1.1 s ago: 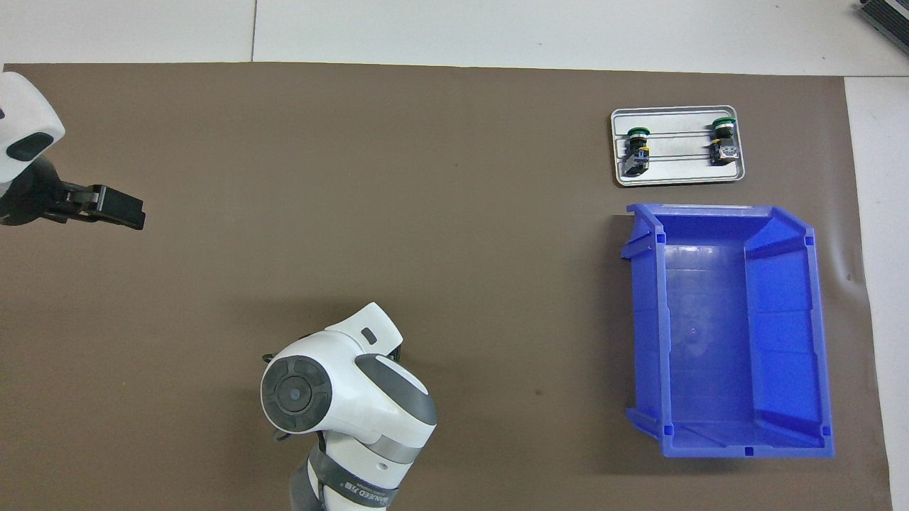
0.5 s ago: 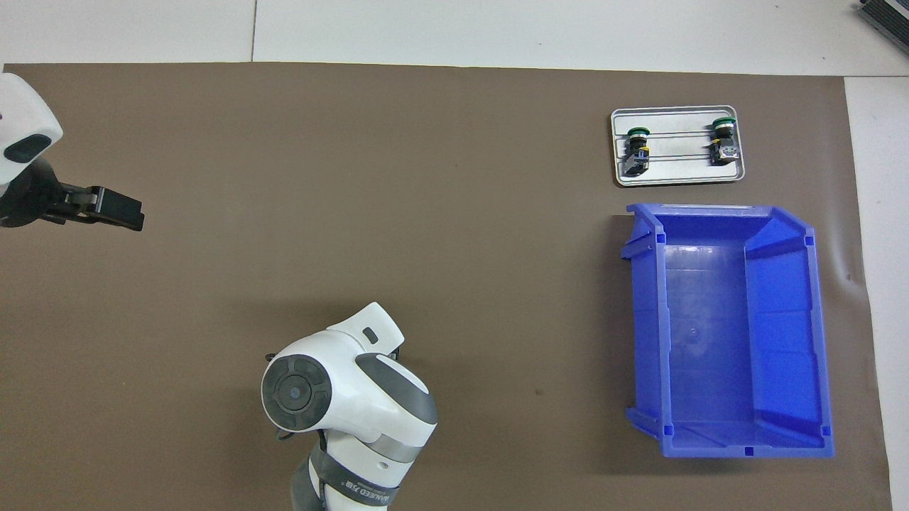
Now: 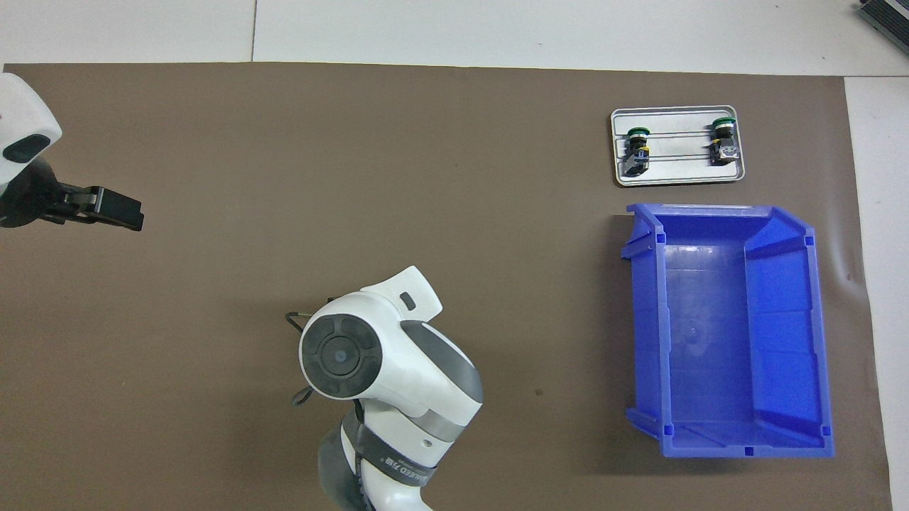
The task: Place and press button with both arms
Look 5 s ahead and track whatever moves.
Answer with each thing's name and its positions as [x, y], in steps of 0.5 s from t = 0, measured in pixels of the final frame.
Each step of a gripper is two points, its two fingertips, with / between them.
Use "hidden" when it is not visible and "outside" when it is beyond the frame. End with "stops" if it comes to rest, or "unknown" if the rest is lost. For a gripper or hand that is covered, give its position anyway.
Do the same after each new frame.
green-capped push button: hidden hidden [635, 248] [709, 242] [711, 241] [707, 247] [703, 253] stops
robot's right gripper: [412, 296]/[391, 291] [520, 256]/[498, 249] [655, 236]/[630, 233] [728, 222]/[705, 227] [712, 229]/[693, 236] [708, 240]/[691, 247] [719, 238]/[680, 250] [744, 226]/[692, 227] [806, 228]/[743, 221] [883, 225]/[809, 216] [867, 236]/[793, 228]

